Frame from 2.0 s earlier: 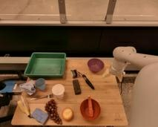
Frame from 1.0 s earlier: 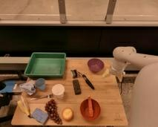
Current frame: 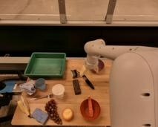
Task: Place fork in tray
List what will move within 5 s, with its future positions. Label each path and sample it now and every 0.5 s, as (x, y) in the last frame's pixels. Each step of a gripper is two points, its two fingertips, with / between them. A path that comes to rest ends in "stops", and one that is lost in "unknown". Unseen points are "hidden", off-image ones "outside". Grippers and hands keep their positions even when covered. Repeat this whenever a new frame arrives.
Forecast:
robot's right gripper: (84, 75)/(98, 72) (66, 78)/(80, 72) (66, 79)/(79, 72) (67, 81)/(80, 73) (55, 80)/(67, 71) (47, 85)/(58, 74) (47, 91)/(57, 80) (46, 93)/(57, 81) (43, 93)/(54, 82) (41, 95)/(51, 83) (40, 95)/(50, 83)

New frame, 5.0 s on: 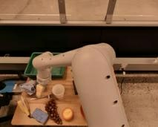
metal fork: (42, 97) (42, 97) (42, 97) (42, 97) (42, 97) (42, 97) (42, 97) (41, 99) (39, 103) (38, 105) (38, 105)
robot's right gripper: (40, 95)/(50, 83) (40, 98)/(49, 86) (37, 101)/(46, 89) (36, 103)/(46, 91) (35, 105)/(45, 93) (35, 105)/(45, 93) (34, 106)/(44, 94) (38, 103)/(42, 97) (39, 101)/(39, 101) (39, 101)/(42, 97) (38, 101)/(45, 91)

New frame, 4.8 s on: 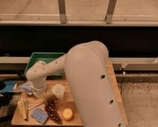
metal fork: (38, 105) (38, 105) (38, 105) (38, 105) (38, 105) (38, 105) (38, 105) (38, 105) (38, 104) (39, 102) (40, 100)
robot's right gripper: (38, 101)/(45, 92) (37, 104)/(46, 91) (35, 106)/(44, 93) (36, 106)/(45, 93) (37, 106)/(46, 93) (37, 106)/(46, 92) (38, 105)/(47, 92) (38, 105)/(47, 93) (39, 105)/(48, 92) (41, 103)/(47, 94) (43, 99)/(44, 98)

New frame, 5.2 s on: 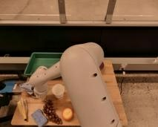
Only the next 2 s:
metal fork: (41, 100) (41, 99) (41, 99) (42, 94) (42, 90)
crumpled grey-blue wrapper: (28, 88) (28, 87) (28, 87) (28, 85) (27, 83)
robot's right gripper: (44, 99)/(44, 98) (43, 99)/(44, 98) (43, 99)/(44, 99) (43, 96)/(44, 96) (45, 90)/(45, 89)

